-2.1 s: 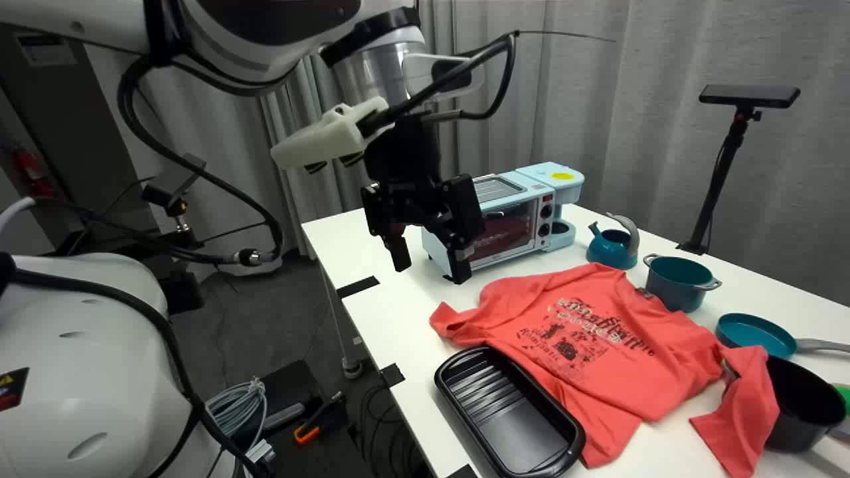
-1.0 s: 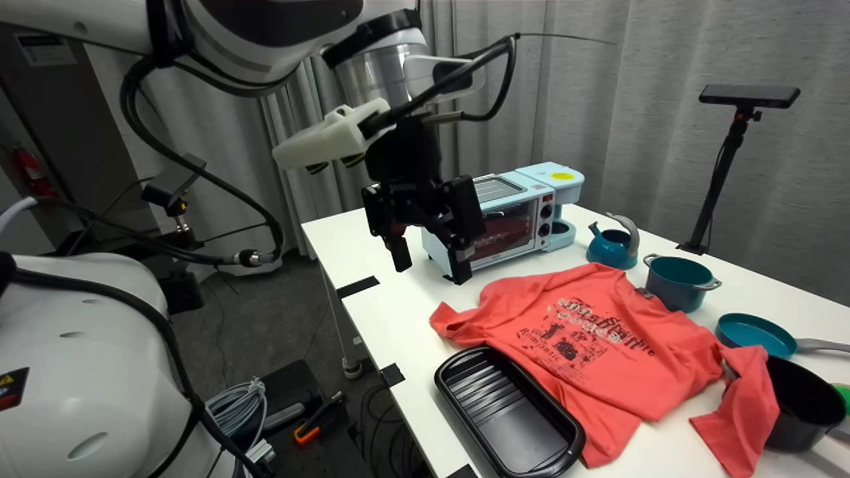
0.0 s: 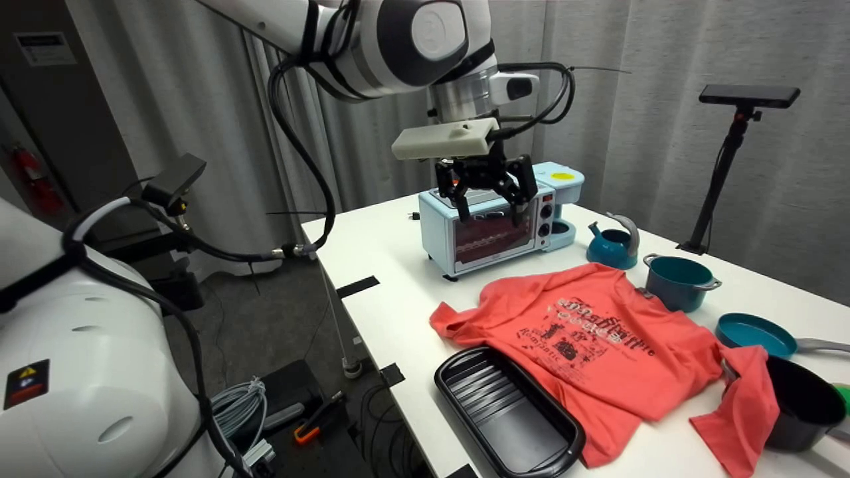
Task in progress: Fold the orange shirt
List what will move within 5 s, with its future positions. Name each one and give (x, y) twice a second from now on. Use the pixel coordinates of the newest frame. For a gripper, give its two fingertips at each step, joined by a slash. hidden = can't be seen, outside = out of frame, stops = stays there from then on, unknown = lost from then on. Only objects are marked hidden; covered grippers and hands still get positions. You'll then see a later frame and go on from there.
gripper: (518, 224)/(469, 220) (488, 226)/(446, 224) (479, 227)/(437, 226) (477, 237)/(436, 235) (469, 266)/(431, 258) (464, 287)/(429, 278) (467, 309)/(433, 299) (467, 319)/(433, 309) (465, 320)/(438, 312) (459, 316)/(451, 314) (458, 315)/(456, 314)

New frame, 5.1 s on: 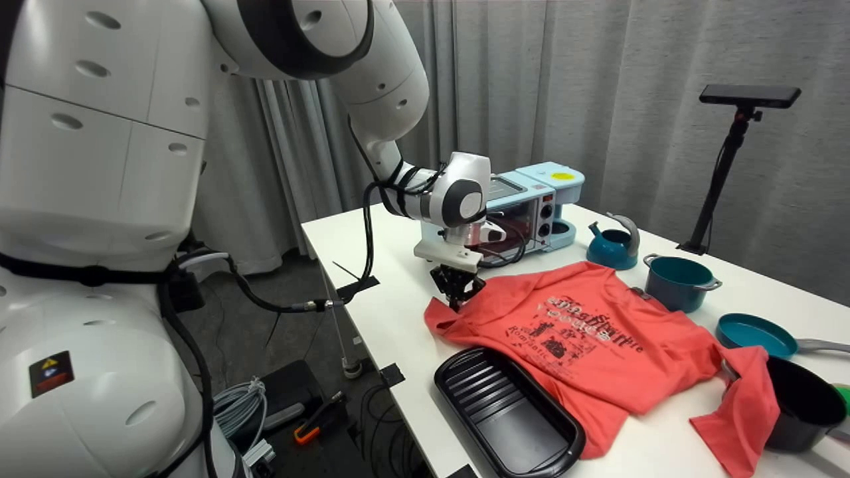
gripper: (455, 311)/(454, 310) (457, 275)/(456, 274) (457, 284)/(443, 277) (450, 303)/(419, 289) (446, 325)/(414, 310) (442, 323)/(422, 314) (436, 316)/(434, 315) (444, 297)/(442, 296) (487, 266)/(484, 265) (547, 269)/(544, 267) (597, 276)/(595, 274)

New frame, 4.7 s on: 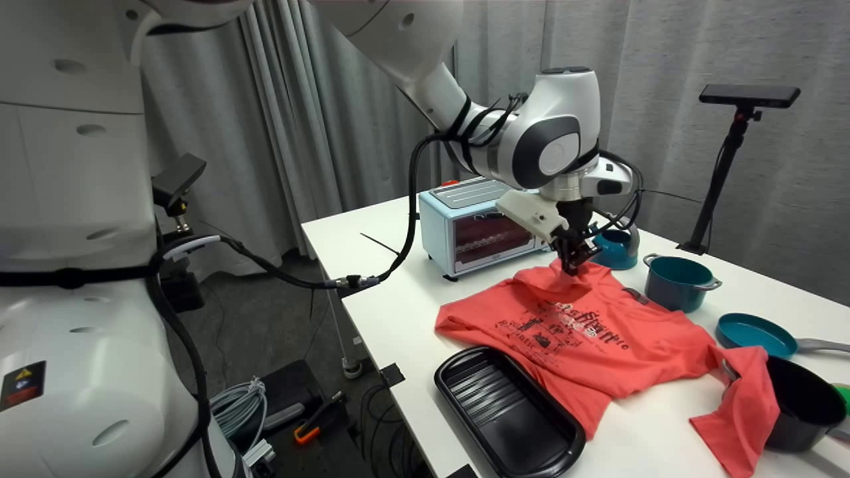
gripper: (570, 274)/(568, 273) (622, 272)/(620, 270) (643, 271)/(632, 262) (641, 279)/(614, 256) (624, 312)/(597, 285) (641, 359)/(611, 326) (686, 388)/(649, 350) (721, 400)/(681, 361) (722, 399)/(682, 360) (710, 400)/(671, 362) (715, 404)/(676, 367)

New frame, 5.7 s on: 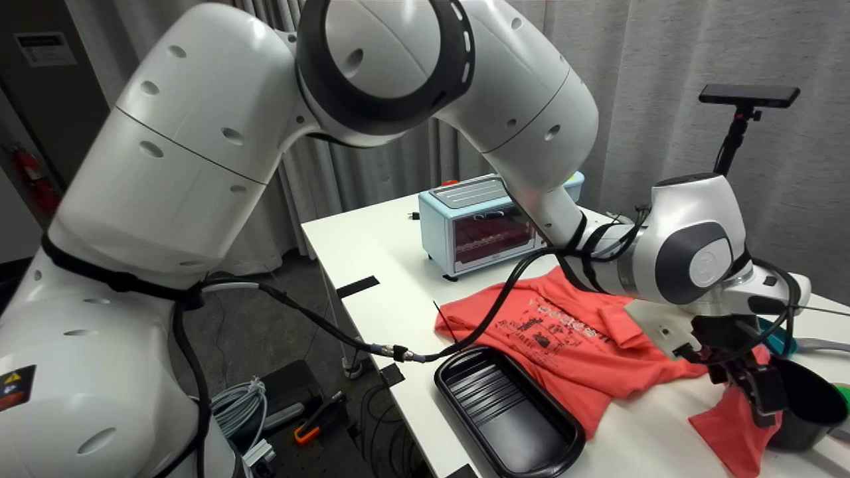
orange shirt: (612, 347) (611, 346) (605, 342) (597, 337) (586, 333) (582, 333) stops
gripper: (762, 423)/(720, 384) (741, 411)/(723, 394) (729, 397)/(728, 396) (738, 355)/(736, 354) (652, 285)/(651, 284) (583, 251)/(582, 250) (574, 231)/(567, 221) (601, 234)/(581, 206) (629, 264)/(602, 229) (643, 283)/(610, 246) (643, 282)/(609, 245)

